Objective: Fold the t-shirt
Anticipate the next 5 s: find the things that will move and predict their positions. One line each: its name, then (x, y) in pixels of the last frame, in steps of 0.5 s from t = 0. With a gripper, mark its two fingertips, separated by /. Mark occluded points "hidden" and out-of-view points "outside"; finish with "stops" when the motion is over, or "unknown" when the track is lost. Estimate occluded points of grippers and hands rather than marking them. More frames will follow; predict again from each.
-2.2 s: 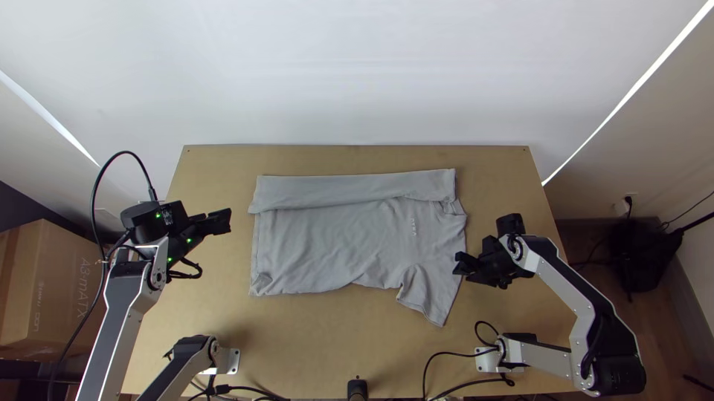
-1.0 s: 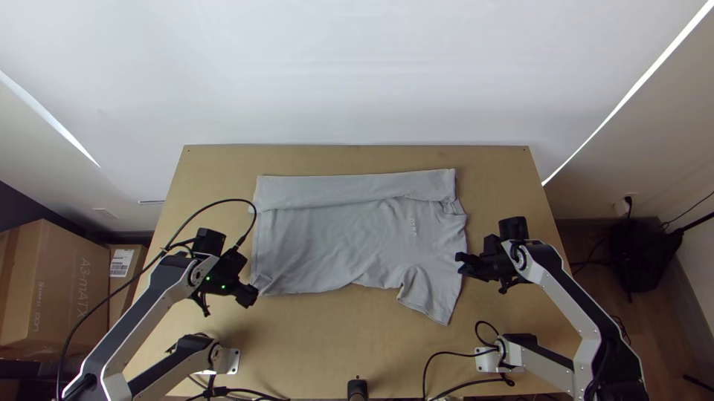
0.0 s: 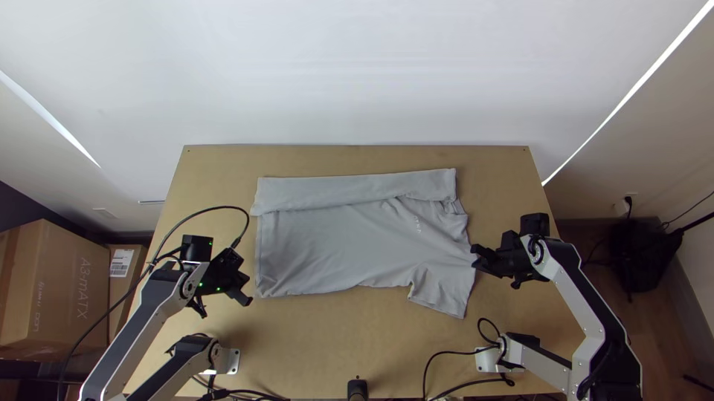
grey t-shirt: (364, 237) (364, 237) (364, 237) (366, 237) (366, 228) (364, 215) (363, 205) stops
robot's left gripper: (239, 271)/(261, 291) (247, 281)/(265, 304) (261, 286)/(275, 308) (243, 284)/(260, 302) (248, 257)/(248, 257) (252, 217)/(252, 217) (254, 186)/(275, 194) (259, 172)/(281, 178) (250, 191)/(268, 191) (261, 205)/(279, 206) (269, 203)/(289, 205)
robot's right gripper: (460, 257)/(484, 271) (460, 258)/(484, 271) (459, 259)/(484, 272) (468, 261)/(492, 276) (464, 241)/(488, 255) (454, 203)/(477, 216) (446, 169)/(468, 181) (444, 163)/(465, 176) (465, 161)/(481, 180) (472, 166)/(483, 190) (471, 172)/(483, 195)

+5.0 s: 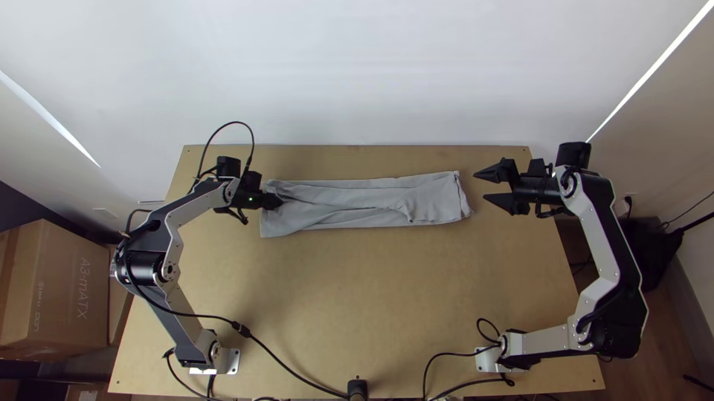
grey t-shirt: (363, 203) (307, 211) (316, 205) (332, 205) (347, 206) (354, 204) stops
robot's left gripper: (269, 203)/(289, 205) (207, 213)/(227, 208) (245, 186)/(266, 185) (308, 177)/(331, 179) (359, 188)/(382, 194) (380, 180)/(404, 185) (356, 129)/(383, 133) (324, 128)/(351, 130) (266, 112)/(296, 113) (227, 113)/(260, 111) (225, 113)/(257, 112)
robot's right gripper: (471, 172)/(483, 195) (465, 186)/(477, 208) (459, 187)/(471, 208) (460, 189)/(472, 210) (452, 207)/(467, 226) (440, 212)/(457, 229) (420, 201)/(439, 214) (411, 179)/(432, 192) (364, 181)/(386, 189) (348, 178)/(369, 185) (359, 177)/(381, 184)

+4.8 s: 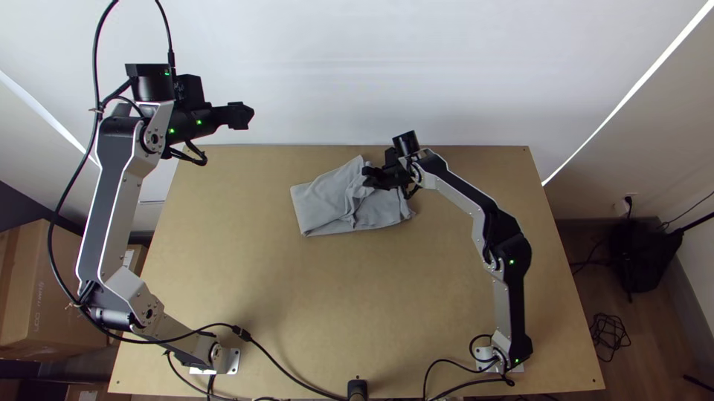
grey t-shirt: (349, 200) (353, 202) (360, 203) (360, 203) (360, 203) (369, 199) (414, 183) (463, 178) (487, 183) stops
robot's left gripper: (226, 114)/(259, 113) (225, 116)/(257, 114) (225, 115)/(258, 114) (224, 115)/(257, 113) (218, 114)/(251, 112) (214, 114)/(247, 112) (212, 116)/(245, 114) (215, 119)/(248, 117) (194, 109)/(229, 108) (149, 129)/(191, 134) (111, 187)/(160, 195)
robot's right gripper: (351, 179)/(373, 186) (371, 179)/(393, 186) (398, 199)/(418, 208) (411, 187)/(428, 199) (392, 178)/(407, 187) (372, 194)/(388, 201) (408, 181)/(423, 193) (490, 170)/(499, 191) (556, 160)/(575, 181) (656, 113)/(699, 131) (684, 161)/outside

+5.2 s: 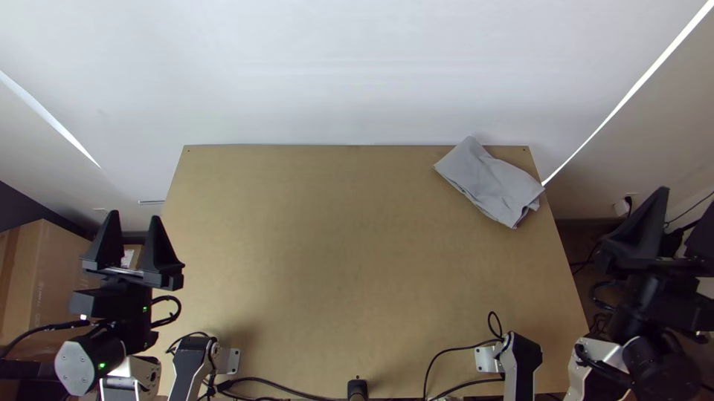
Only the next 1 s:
robot's left gripper: (122, 204)/(169, 212) (152, 224)/(195, 230) (181, 229)/(218, 233)
robot's right gripper: (667, 179)/outside (565, 229)/(614, 225) (506, 232)/(541, 227)

